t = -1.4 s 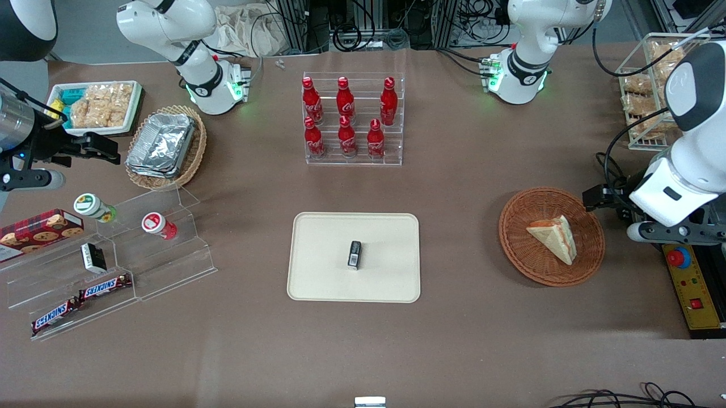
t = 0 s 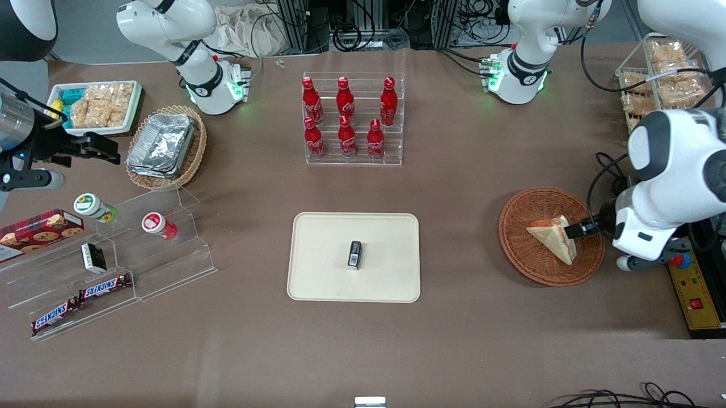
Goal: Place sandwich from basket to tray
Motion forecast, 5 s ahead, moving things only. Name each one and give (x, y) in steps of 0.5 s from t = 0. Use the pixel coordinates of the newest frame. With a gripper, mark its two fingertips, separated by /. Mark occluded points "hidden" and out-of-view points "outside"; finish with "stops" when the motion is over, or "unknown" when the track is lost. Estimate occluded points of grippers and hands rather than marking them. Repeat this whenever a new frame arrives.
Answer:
gripper: (571, 238)/(605, 225) (559, 248)/(588, 235) (549, 249)/(576, 236) (549, 245)/(573, 232) (550, 242)/(559, 237) (562, 234)/(568, 231) (504, 223)/(510, 222) (414, 233)/(420, 233) (412, 254)/(417, 254) (408, 258)/(413, 258) (395, 256)/(416, 258)

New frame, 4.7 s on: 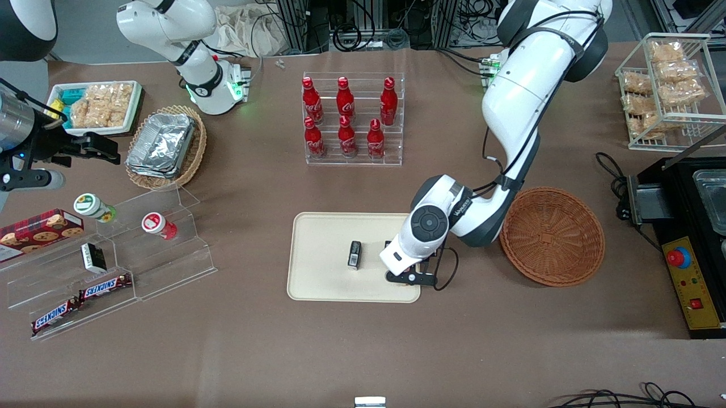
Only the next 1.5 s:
gripper: (401, 257)/(413, 258) (392, 255)/(416, 258) (397, 250)/(431, 251) (461, 230)/(500, 226)

